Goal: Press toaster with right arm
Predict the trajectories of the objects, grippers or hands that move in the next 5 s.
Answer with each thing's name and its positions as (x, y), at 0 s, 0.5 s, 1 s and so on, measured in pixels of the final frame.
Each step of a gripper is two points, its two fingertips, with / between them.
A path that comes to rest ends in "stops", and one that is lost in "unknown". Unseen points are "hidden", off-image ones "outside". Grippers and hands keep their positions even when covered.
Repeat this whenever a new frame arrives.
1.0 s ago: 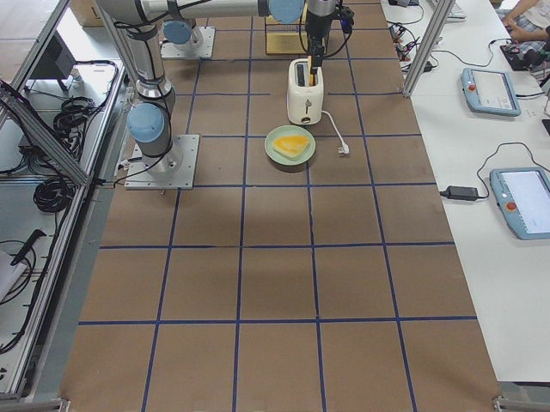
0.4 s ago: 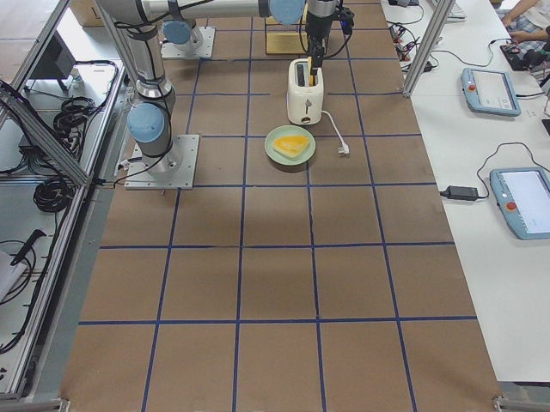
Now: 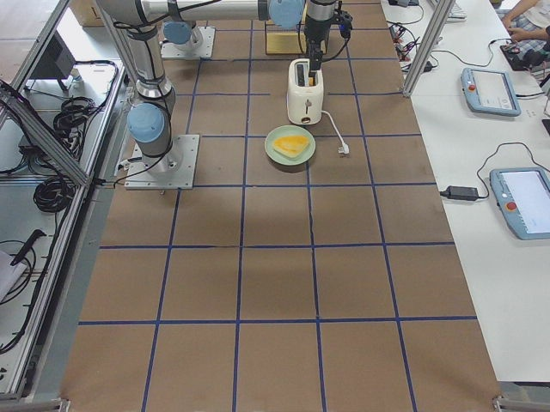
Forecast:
black robot gripper: (311, 77)/(314, 77) (310, 77)/(312, 77) (309, 82)/(311, 82) (308, 87)/(309, 87) (306, 95)/(308, 95) (305, 104)/(307, 104) (306, 106)/(308, 106) (307, 109)/(308, 109) (308, 111)/(309, 111) stops

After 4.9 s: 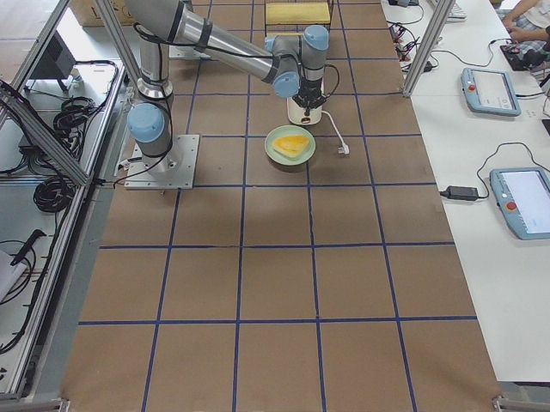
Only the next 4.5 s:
toaster lever: (308, 115) (308, 110) (308, 104) stops
black robot gripper: (306, 115)/(308, 115) (309, 107)/(311, 107) (311, 85)/(314, 85) (315, 73)/(317, 73) (317, 65)/(320, 65) (316, 63)/(319, 63) (314, 68)/(317, 68) (312, 75)/(315, 75) stops

